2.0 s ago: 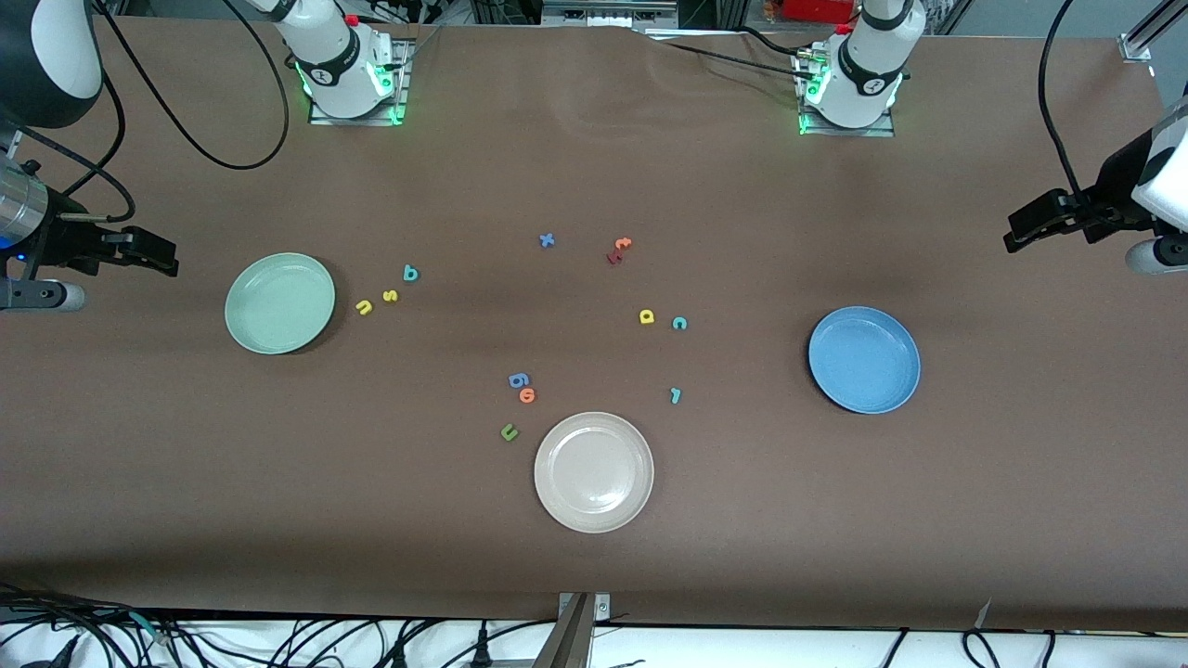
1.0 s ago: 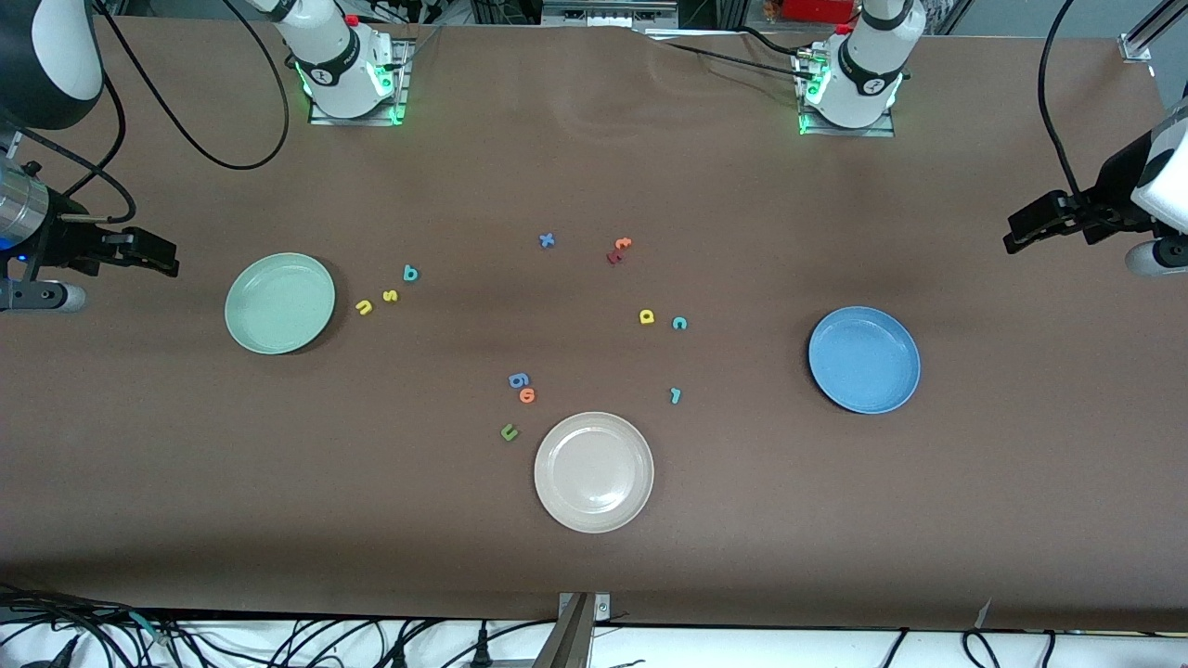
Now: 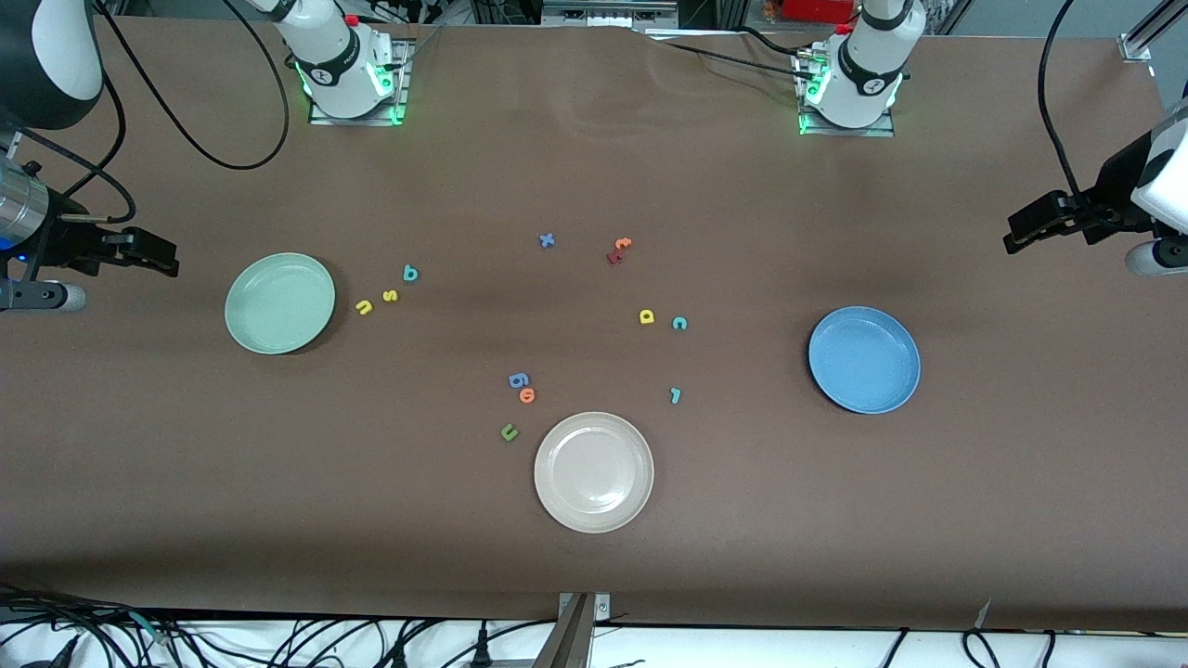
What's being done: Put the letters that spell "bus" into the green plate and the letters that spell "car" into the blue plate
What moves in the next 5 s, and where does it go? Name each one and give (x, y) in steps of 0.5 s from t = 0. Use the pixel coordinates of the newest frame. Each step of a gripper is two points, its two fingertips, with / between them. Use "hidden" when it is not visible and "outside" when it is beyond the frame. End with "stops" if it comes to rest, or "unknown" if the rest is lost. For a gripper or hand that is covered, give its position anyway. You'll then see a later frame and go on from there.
robot's right gripper: (102, 269)/(174, 270) (102, 269)/(174, 270) (102, 269)/(174, 270) (102, 269)/(174, 270) (102, 269)/(174, 270) (102, 269)/(174, 270) (102, 269)/(174, 270) (102, 269)/(174, 270) (103, 268)/(175, 272) (166, 272)/(232, 284) (262, 298)/(316, 318)

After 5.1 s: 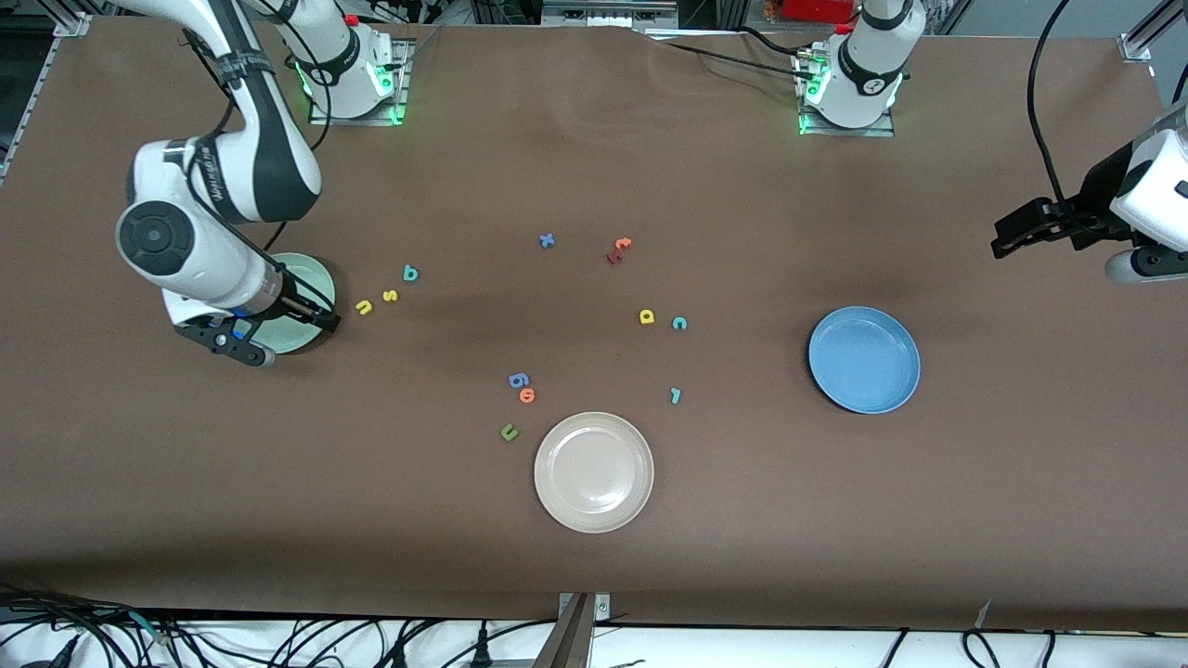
robot's left gripper: (996, 250)/(1070, 243) (998, 251)/(1072, 243) (999, 251)/(1073, 243) (999, 251)/(1073, 243) (999, 251)/(1073, 243) (999, 251)/(1073, 243) (985, 262)/(1057, 254) (881, 304)/(944, 303) (766, 338)/(822, 338) (674, 340)/(725, 339) (670, 338)/(719, 338)
robot's right gripper: (278, 300)/(328, 322) (324, 299)/(361, 330) (343, 295)/(373, 329) (350, 288)/(377, 320) (358, 294)/(379, 318) (368, 302)/(376, 311) (366, 303)/(375, 312) (307, 294)/(317, 303) (279, 292)/(291, 299) (285, 289)/(296, 296) (270, 285)/(307, 306)

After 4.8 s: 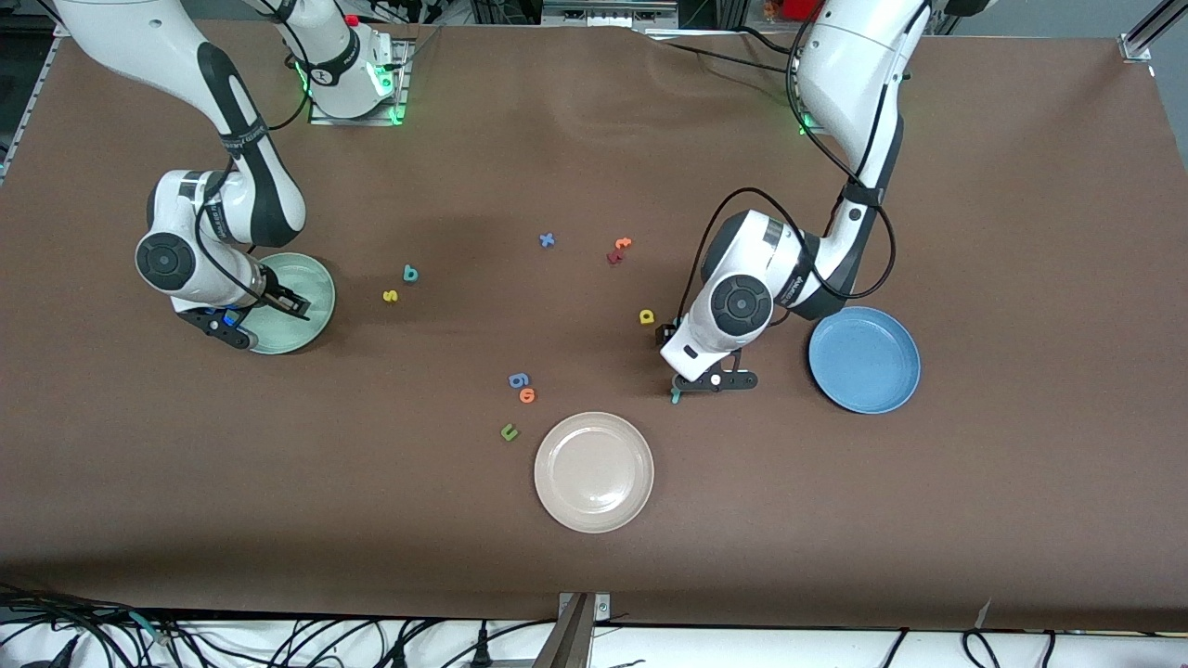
robot's left gripper: (672, 339)/(721, 338) (656, 330)/(702, 332) (658, 317)/(699, 319) (661, 314)/(694, 317) (663, 315)/(692, 317) (664, 317)/(691, 318) (665, 320)/(691, 322) (667, 321)/(690, 322) (670, 323)/(683, 324) (680, 326)/(693, 327) (768, 330)/(783, 333)
robot's right gripper: (273, 287)/(302, 303) (307, 282)/(350, 303) (356, 284)/(401, 294) (364, 293)/(408, 296) (373, 292)/(406, 294) (382, 294)/(396, 294) (375, 294)/(388, 295) (296, 287)/(311, 290) (265, 281)/(279, 284) (251, 281)/(268, 284) (244, 280)/(290, 290)

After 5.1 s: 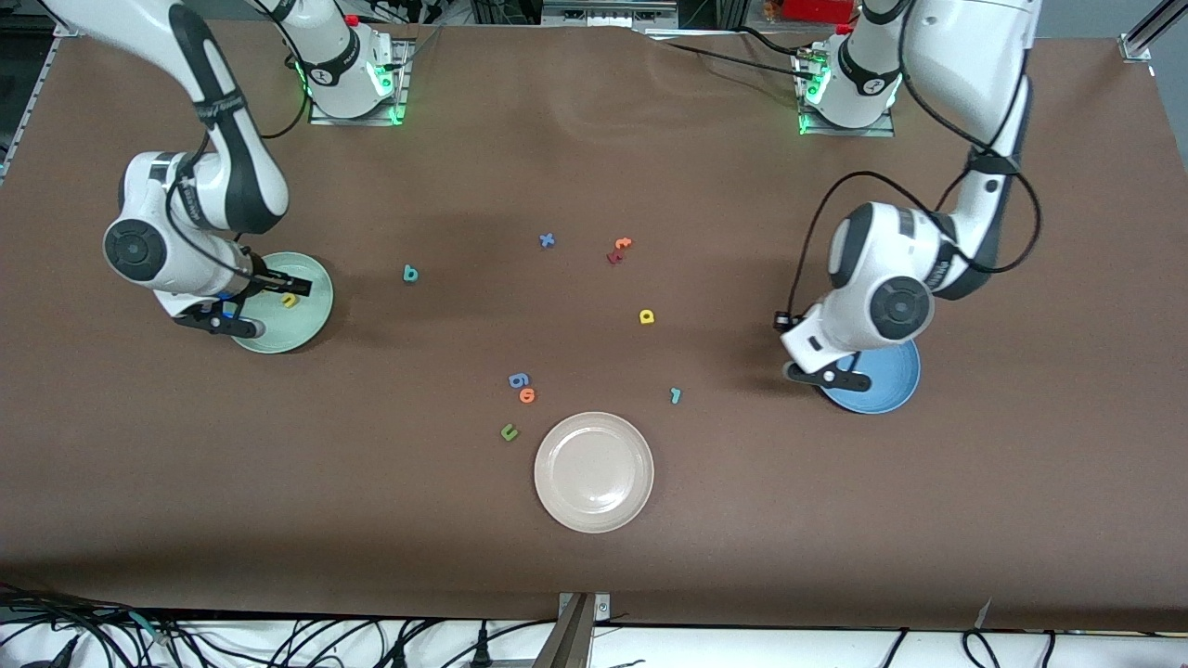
robot's left gripper: (793, 329)/(807, 332) (858, 325)/(872, 329) (850, 327)/(891, 343) (765, 346)/(816, 357) (698, 383)/(747, 390) (683, 395)/(732, 404) (661, 397)/(709, 406) (656, 394)/(694, 402) (652, 390)/(682, 396) (655, 390)/(682, 395) (663, 392)/(680, 395)
robot's right gripper: (258, 277)/(306, 288) (328, 259)/(375, 275) (378, 260)/(423, 271) (387, 260)/(428, 266) (392, 268)/(430, 271) (393, 275)/(425, 278) (394, 275)/(425, 278) (400, 277)/(420, 279) (400, 276)/(413, 277) (325, 272)/(339, 275) (292, 265)/(306, 268)

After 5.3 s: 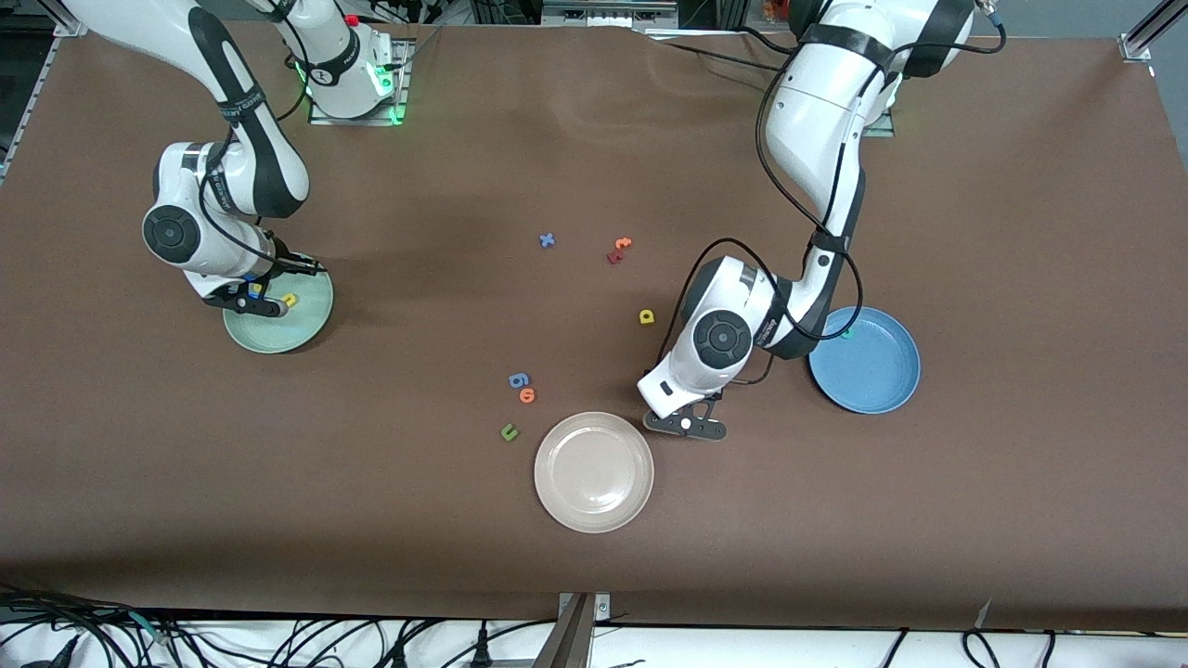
robot's left gripper: (667, 393)/(679, 395) (674, 388)/(684, 390) (743, 376)/(753, 378) (827, 369)/(838, 373) (837, 348)/(846, 352) (850, 329)/(859, 333) (837, 329)/(872, 345) (721, 315)/(771, 327) (645, 310)/(694, 316) (631, 320)/(678, 321) (627, 314)/(665, 314)
robot's right gripper: (295, 265)/(310, 268) (247, 272)/(296, 283) (166, 265)/(227, 280) (122, 265)/(187, 281) (131, 262)/(197, 277) stops

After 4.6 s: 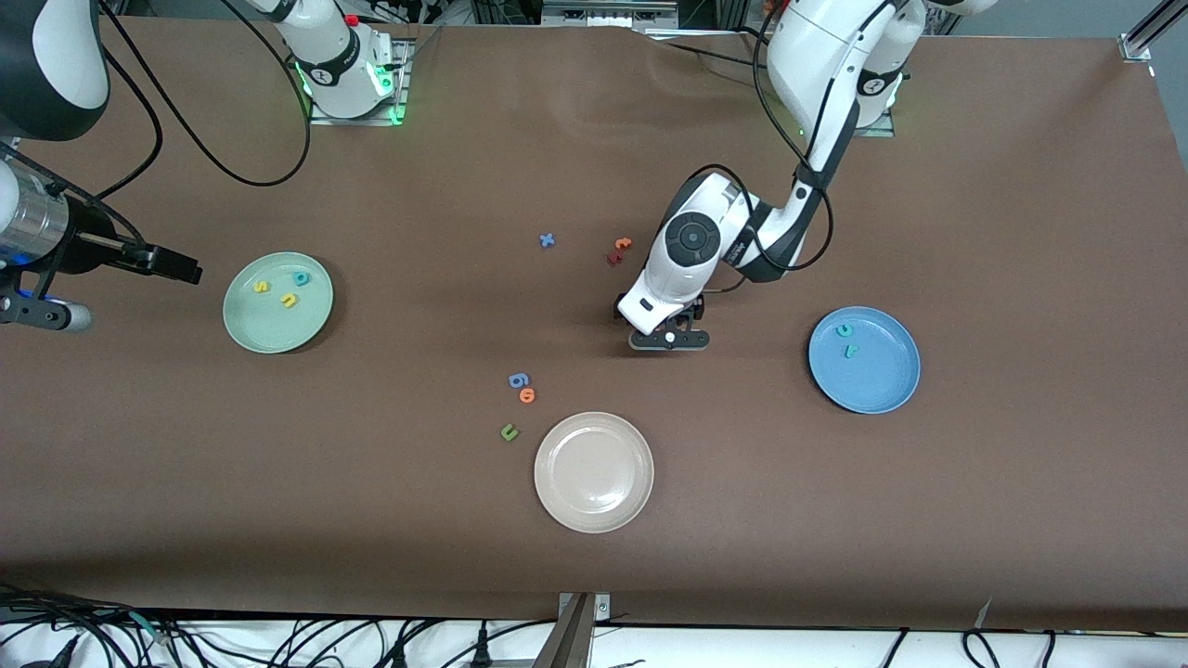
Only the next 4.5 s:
robot's left gripper: (630, 319)/(676, 319) (627, 314)/(664, 314) (632, 315)/(657, 315) (636, 316)/(654, 316) (638, 316)/(652, 316) (671, 323)/(686, 323) (774, 340)/(789, 341) (841, 354)/(856, 356) (851, 349)/(893, 356) (907, 327)/(962, 331)

